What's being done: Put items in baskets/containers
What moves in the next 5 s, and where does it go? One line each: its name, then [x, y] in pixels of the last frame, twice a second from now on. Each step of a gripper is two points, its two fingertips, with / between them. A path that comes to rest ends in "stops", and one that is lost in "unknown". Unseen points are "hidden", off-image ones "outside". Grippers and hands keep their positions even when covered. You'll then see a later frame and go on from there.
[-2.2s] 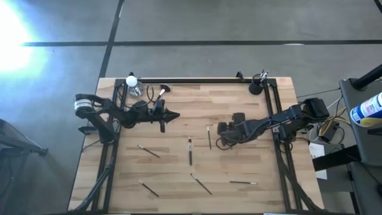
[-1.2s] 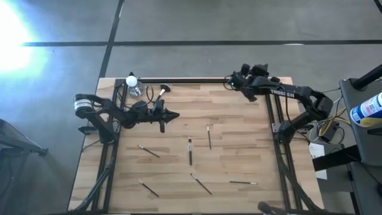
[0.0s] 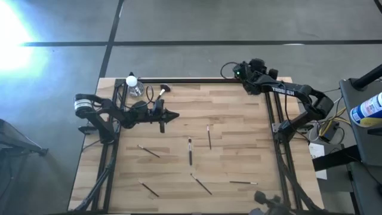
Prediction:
robot's left gripper: [180, 115]/[180, 115] [179, 115]/[179, 115] [179, 115]/[179, 115] [179, 115]/[179, 115] [179, 115]/[179, 115] [179, 115]/[179, 115] [179, 115]/[179, 115] [179, 115]/[179, 115] [181, 119]/[181, 119] [184, 133]/[185, 134] [188, 138]/[192, 139]
robot's right gripper: [263, 64]/[263, 64] [265, 60]/[265, 60] [265, 63]/[265, 63] [263, 65]/[263, 65] [262, 66]/[263, 66] [261, 68]/[261, 68] [257, 68]/[260, 69] [246, 77]/[246, 77] [228, 105]/[228, 105] [229, 110]/[229, 110] [229, 111]/[229, 111]

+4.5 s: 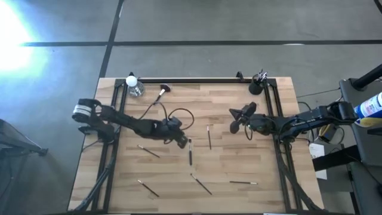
thick black makeup brush: [190, 152] [190, 152] [190, 152] [189, 149] [187, 137] [188, 126] [189, 122] [190, 121] [202, 111] [235, 86] [257, 71]
robot's left gripper: [184, 133]/[185, 134] [188, 138]/[192, 139] [189, 139]/[193, 141] [191, 138]/[191, 138] [189, 125]/[189, 125] [190, 111]/[190, 111] [191, 110]/[191, 110] [191, 111]/[191, 111] [186, 107]/[187, 109] [180, 110]/[180, 111] [180, 110]/[180, 112]
robot's right gripper: [229, 110]/[229, 110] [229, 111]/[229, 111] [229, 111]/[229, 111] [229, 111]/[229, 111] [223, 119]/[223, 119] [205, 125]/[205, 124] [191, 124]/[192, 120] [188, 120]/[188, 118] [196, 112]/[196, 112] [236, 80]/[237, 80] [259, 68]/[260, 68]

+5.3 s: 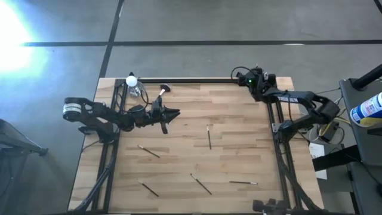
thick black makeup brush: [257, 74] [257, 78] hidden [263, 82] stops
thin black makeup brush: [149, 189] [149, 189] [149, 189] [149, 189] [149, 189] [149, 189] [149, 189] [154, 182] [162, 172] [173, 162] [182, 153]
robot's left gripper: [180, 110]/[180, 112] [180, 110]/[180, 112] [181, 120]/[181, 120] [172, 143]/[172, 143] [145, 167]/[145, 172] [141, 177]/[140, 183] [139, 180]/[138, 184] [140, 181]/[140, 181] [152, 177]/[152, 177] [162, 169]/[162, 169] [174, 163]/[174, 163]
robot's right gripper: [255, 73]/[256, 73] [254, 74]/[259, 74] [240, 89]/[241, 89] [230, 107]/[230, 107] [230, 108]/[230, 108] [230, 108]/[230, 108] [230, 109]/[230, 108] [230, 109]/[230, 108] [229, 110]/[229, 110] [218, 124]/[218, 123] [202, 148]/[201, 142]

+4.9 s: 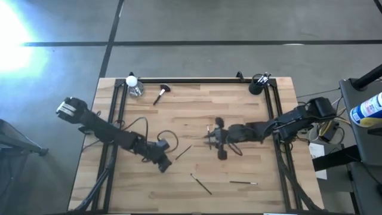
thin black makeup brush: [181, 155] [187, 145] [190, 142] [192, 141] [214, 120] [239, 93] [252, 79] hidden hidden [256, 81] [256, 81]
robot's left gripper: [172, 164]/[172, 164] [179, 153]/[179, 153] [180, 151]/[180, 151] [180, 149]/[180, 149] [181, 129]/[181, 131] [178, 124]/[178, 126] [178, 124]/[178, 126] [178, 125]/[178, 127] [177, 123]/[178, 125] [178, 124]/[178, 124] [182, 158]/[181, 160]
robot's right gripper: [204, 143]/[203, 138] [194, 150]/[193, 144] [187, 146]/[185, 142] [188, 144]/[188, 144] [205, 126]/[206, 125] [247, 82]/[247, 82] [258, 67]/[258, 67] [255, 70]/[256, 70] [255, 73]/[258, 73] [236, 98]/[236, 98] [229, 117]/[229, 117]

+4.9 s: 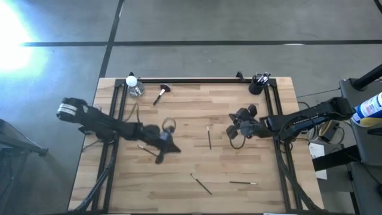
thin black makeup brush: [201, 184] [201, 184] [202, 182] [204, 175] [204, 170] [206, 169] [207, 167] [209, 165] [214, 164] [215, 128] [252, 81]
robot's left gripper: [181, 152]/[181, 152] [190, 170]/[189, 174] [193, 172]/[192, 177] [191, 175]/[191, 176] [192, 170]/[192, 170] [194, 170]/[194, 170] [194, 170]/[194, 170] [195, 169]/[195, 169] [190, 157]/[190, 159] [184, 145]/[184, 146] [184, 131]/[184, 132]
robot's right gripper: [229, 115]/[229, 115] [228, 122]/[228, 122] [227, 125]/[227, 125] [227, 125]/[227, 125] [219, 146]/[219, 145] [205, 170]/[205, 165] [202, 170]/[202, 167] [202, 168]/[202, 167] [208, 164]/[208, 164] [210, 130]/[210, 130] [244, 79]/[245, 79]

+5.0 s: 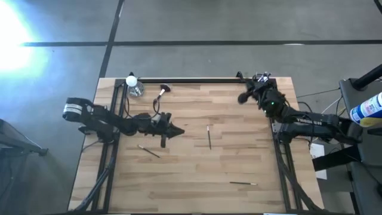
thin black makeup brush: [252, 81] hidden hidden hidden [260, 81] stops
thin black makeup brush: [149, 151] [149, 151] [149, 151] [149, 151] [149, 151] [149, 151] [149, 151] [149, 151] [149, 151] [165, 151] [181, 150]
robot's left gripper: [184, 131]/[184, 132] [184, 125]/[184, 125] [182, 126]/[182, 127] [182, 126]/[182, 127] [181, 126]/[181, 126] [176, 138]/[176, 139] [150, 150]/[150, 154] [140, 145]/[141, 149] [140, 147]/[141, 150] [149, 158]/[149, 158] [171, 158]/[171, 158]
robot's right gripper: [244, 79]/[245, 79] [258, 66]/[258, 66] [256, 69]/[256, 69] [255, 71]/[257, 71] [246, 80]/[246, 80] [229, 104]/[229, 104] [225, 108]/[225, 108] [223, 113]/[223, 113] [222, 114]/[222, 113] [216, 122]/[216, 122] [201, 140]/[202, 138]

